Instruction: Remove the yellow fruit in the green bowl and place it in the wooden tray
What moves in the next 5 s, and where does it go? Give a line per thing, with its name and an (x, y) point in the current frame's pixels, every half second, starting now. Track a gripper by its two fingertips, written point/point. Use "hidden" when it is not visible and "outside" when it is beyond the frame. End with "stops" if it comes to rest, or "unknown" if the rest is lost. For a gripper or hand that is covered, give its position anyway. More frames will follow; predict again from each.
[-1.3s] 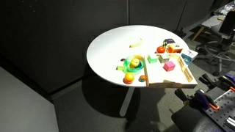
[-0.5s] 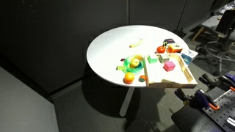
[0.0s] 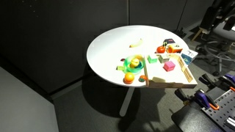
gripper: (228, 30)/(207, 39) (207, 28)/(189, 36) (189, 26)/(173, 33) (175, 21)/(161, 30) (161, 19)/(148, 26) (158, 18)/(145, 24) (157, 19)/(144, 25) (149, 24)/(136, 31) (146, 27)/(135, 33) (145, 31)/(135, 37) (148, 37)/(139, 44)

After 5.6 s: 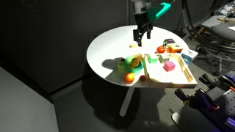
round yellow fruit: (135, 62) (135, 62) (135, 62) (135, 62) (135, 62) (135, 62) (135, 62) (136, 61) (137, 58) (142, 56) (149, 58)
gripper: (149, 39)/(141, 46) (148, 40)/(140, 48) (145, 47)/(138, 54) (142, 50)/(135, 58) (140, 52)/(133, 59) (139, 54)/(132, 61) (139, 56)/(133, 63) (137, 58)/(133, 63) (138, 55)/(134, 60) (144, 52)/(140, 57) (153, 53)/(148, 58)

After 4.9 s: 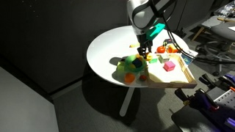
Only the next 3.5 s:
round yellow fruit: (148, 57) (152, 60) (155, 63) (159, 66) (160, 66) stops
gripper: (150, 53)/(146, 58) (157, 54)/(153, 59) (159, 57)/(155, 62) (163, 54)/(156, 61) (167, 47)/(159, 54) (171, 42)/(161, 49) (181, 37)/(169, 45) (183, 30)/(170, 37)

